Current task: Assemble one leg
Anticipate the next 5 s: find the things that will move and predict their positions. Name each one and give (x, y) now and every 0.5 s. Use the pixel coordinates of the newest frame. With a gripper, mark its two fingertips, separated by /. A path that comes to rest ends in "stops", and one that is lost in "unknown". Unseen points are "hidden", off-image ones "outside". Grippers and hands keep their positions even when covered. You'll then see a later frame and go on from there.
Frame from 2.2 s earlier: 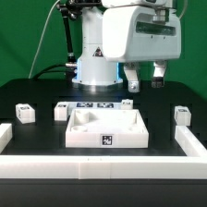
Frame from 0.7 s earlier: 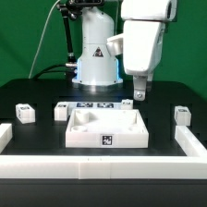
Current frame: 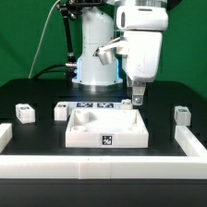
white square tabletop: (107, 128) (107, 128) (107, 128) (107, 128) (107, 128) (107, 128) (106, 129) (105, 130) (114, 134) (125, 139) (141, 144)
gripper: (136, 104)/(130, 97) (131, 105)/(125, 98) (123, 106)/(120, 98) (120, 110)/(119, 101) (113, 112)/(112, 103) (103, 120)/(103, 108) (101, 121)/(102, 114) (102, 118)/(102, 117) (102, 118)/(102, 117) (117, 125)/(117, 124) (130, 129)/(130, 128)

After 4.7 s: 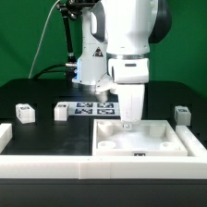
white square tabletop: (137, 142) (143, 144) (147, 146) stops
gripper: (125, 128)/(125, 126) (133, 131)/(133, 130) (134, 134)/(132, 128) (135, 137)/(131, 126) (136, 125)/(133, 115) (136, 106)/(136, 99) (131, 106)/(144, 100) (148, 105)/(174, 102) (164, 106)/(193, 104) (165, 106)/(193, 106) (168, 104)/(197, 104)

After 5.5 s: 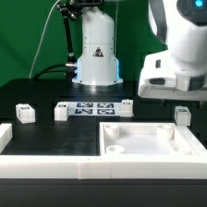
white table leg with tags: (182, 115) (182, 115) (182, 115) (182, 115) (181, 114) (174, 100) (165, 97) (162, 93) (161, 92) (160, 91) (165, 93)
gripper: (167, 105)/(195, 106) (167, 112)/(194, 112) (166, 113)/(192, 113) (170, 114)/(191, 114) (175, 111)/(187, 112) (166, 95)/(179, 95) (162, 97)/(174, 97) (155, 90)/(168, 90) (152, 97)/(166, 96) (152, 89)/(166, 87) (158, 92)/(172, 91)

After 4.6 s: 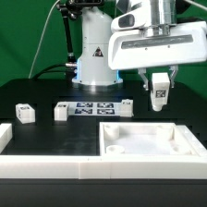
white table leg with tags: (160, 91) (166, 93) (169, 92) (177, 101) (183, 110) (185, 119) (185, 130) (180, 131) stops
gripper: (153, 89)/(167, 88) (158, 91)/(172, 89) (161, 89)/(175, 88) (172, 94)/(188, 92) (174, 106)/(189, 105) (174, 112)/(190, 111) (176, 127)/(191, 125) (171, 130)/(186, 129) (162, 133)/(193, 130) (160, 133)/(195, 130) (162, 116)/(197, 112)

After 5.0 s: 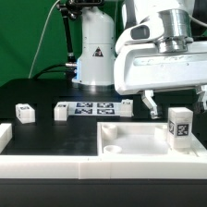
gripper: (162, 116)/(197, 112) (162, 123)/(197, 117) (165, 124)/(201, 116) (173, 122)/(190, 119) (173, 123)/(191, 121) (174, 122)/(190, 125) (175, 121)/(187, 126) (171, 119)/(198, 128) (166, 122)/(205, 125) (168, 126)/(205, 121) (175, 125)/(192, 122)

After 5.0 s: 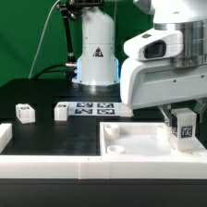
gripper: (175, 125)/(192, 122) (172, 126)/(190, 124) (173, 124)/(190, 127) (179, 123)/(190, 128) (179, 123)/(191, 129) (172, 121)/outside (167, 125)/(205, 123) (171, 125)/(199, 123) (176, 125)/(193, 124) (174, 123)/(190, 127) (176, 122)/(186, 128)

